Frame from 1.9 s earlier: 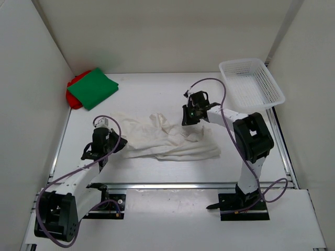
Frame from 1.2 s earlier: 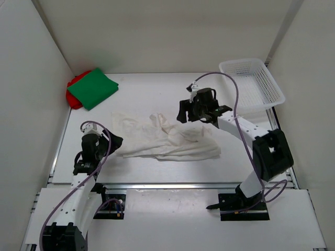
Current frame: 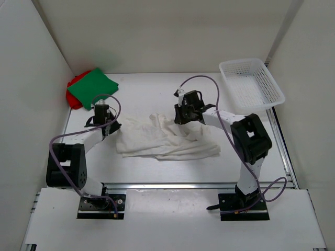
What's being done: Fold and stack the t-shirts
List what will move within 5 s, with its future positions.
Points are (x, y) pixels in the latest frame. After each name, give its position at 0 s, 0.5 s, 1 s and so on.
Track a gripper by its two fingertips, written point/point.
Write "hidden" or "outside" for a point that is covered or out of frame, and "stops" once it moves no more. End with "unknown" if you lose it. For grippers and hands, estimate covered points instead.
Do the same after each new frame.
white t-shirt: (166, 139) (156, 87) (160, 129) (169, 133) (170, 127) (168, 126) (167, 126) (167, 126) (167, 126) (168, 124) (168, 122)
robot's left gripper: (119, 125)/(119, 125) (96, 84)/(96, 84) (79, 57)/(79, 57) (115, 98)/(115, 98) (111, 97)/(122, 91) (112, 147)/(116, 145) (110, 162)/(112, 157) (114, 160)/(116, 155) (112, 158)/(112, 158) (107, 138)/(107, 138) (107, 123)/(107, 123)
robot's right gripper: (175, 121)/(176, 121) (194, 74)/(195, 74) (201, 73)/(203, 72) (205, 88)/(207, 88) (199, 77)/(211, 78) (192, 136)/(198, 135) (188, 149)/(194, 148) (185, 150)/(190, 148) (186, 148)/(191, 147) (201, 151)/(209, 152) (224, 156)/(233, 161)

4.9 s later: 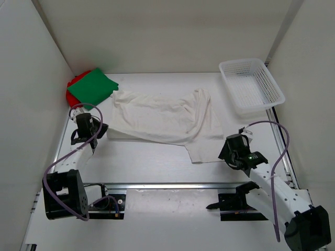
white t-shirt: (168, 122) (169, 121) (169, 121) (173, 105) (162, 111) (158, 110) (161, 83) (155, 71) (159, 98) (161, 118) (160, 112)
robot's left gripper: (106, 125)/(106, 125) (111, 119)/(111, 119) (112, 119)/(112, 119) (109, 82)/(109, 82) (77, 53)/(77, 53) (115, 97)/(115, 97) (95, 32)/(95, 32) (85, 74)/(85, 74) (100, 136)/(100, 136) (101, 138)/(101, 138) (99, 121)/(99, 121)
robot's right gripper: (222, 155)/(232, 159) (225, 158)/(232, 161) (225, 157)/(226, 157) (238, 96)/(239, 97) (236, 49)/(238, 49) (211, 74)/(213, 74) (227, 15)/(229, 15) (225, 55)/(226, 54) (224, 149)/(225, 149) (217, 145)/(218, 146) (213, 108)/(214, 109)

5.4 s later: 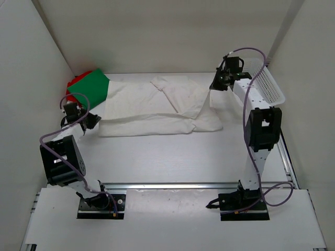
white t-shirt: (160, 107) (160, 107) (160, 107) (160, 107) (161, 107) (162, 115) (164, 125) (164, 129) stops
robot's left gripper: (99, 118)/(99, 118) (95, 123)/(98, 118) (103, 141)/(106, 137) (108, 137)/(109, 135) (109, 133)/(109, 133) (105, 143)/(105, 143) (105, 159)/(112, 151) (126, 142)/(131, 140) (148, 148)/(152, 147) (147, 149)/(151, 148) (141, 141)/(146, 139)
robot's right gripper: (210, 88)/(212, 88) (205, 86)/(213, 88) (218, 127)/(226, 131) (219, 124)/(224, 129) (222, 123)/(222, 124) (230, 148)/(230, 149) (227, 152)/(232, 159) (202, 141)/(203, 141) (197, 140)/(202, 141) (191, 130)/(192, 131) (190, 112)/(191, 113)

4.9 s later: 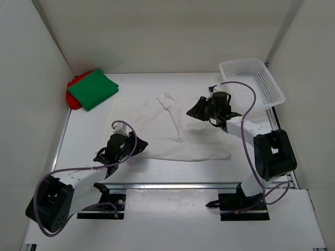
robot's left gripper: (142, 144)/(147, 143) (138, 130)/(143, 128) (140, 133)/(145, 131) (136, 134)/(141, 132) (136, 133)/(141, 131) (136, 135)/(141, 133) (137, 136)/(142, 134) (137, 136)/(142, 134) (136, 136)/(141, 133) (136, 135)/(141, 133) (131, 134)/(136, 132)
robot's right gripper: (187, 113)/(190, 114) (188, 80)/(195, 81) (184, 97)/(186, 97) (184, 90)/(188, 90) (185, 94)/(197, 93) (183, 99)/(194, 98) (186, 95)/(196, 94) (187, 96)/(191, 96) (191, 100)/(192, 100) (181, 129)/(183, 128) (188, 127)/(193, 126)

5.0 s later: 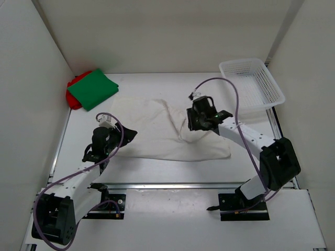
robot's left gripper: (131, 134)/(136, 132) (132, 136)/(136, 134) (130, 136)/(135, 134) (127, 135)/(132, 133) (126, 131)/(127, 130) (129, 125)/(129, 124) (127, 124)/(129, 122) (119, 118)/(128, 109) (113, 105)/(117, 102) (111, 97)/(118, 95) (114, 96)/(120, 94)
robot's right gripper: (188, 127)/(193, 126) (184, 121)/(189, 122) (158, 124)/(165, 123) (176, 118)/(179, 118) (176, 121)/(182, 121) (175, 116)/(178, 117) (175, 118)/(177, 118) (182, 107)/(183, 108) (202, 77)/(203, 78) (206, 81)/(207, 81) (200, 83)/(201, 83)

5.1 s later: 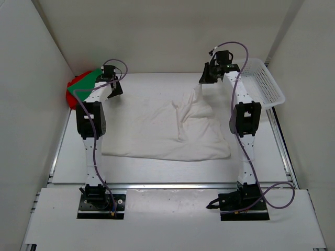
white t-shirt: (164, 128) (164, 128) (164, 128) (163, 130) (163, 135) (163, 138) stops
robot's left gripper: (113, 96)/(119, 94) (114, 97)/(118, 96) (116, 98)/(116, 98) (110, 97)/(110, 97) (104, 114)/(104, 114) (101, 123)/(103, 122) (108, 119)/(111, 116) (121, 134)/(124, 132) (124, 133)/(126, 131) (124, 132)/(126, 131) (122, 122)/(124, 120)
robot's right gripper: (200, 82)/(201, 82) (199, 81)/(200, 81) (203, 86)/(204, 86) (211, 100)/(212, 100) (217, 128)/(218, 128) (224, 142)/(225, 143) (209, 139)/(210, 139) (194, 133)/(202, 133) (194, 133)/(195, 133) (189, 148)/(191, 148) (207, 127)/(210, 128)

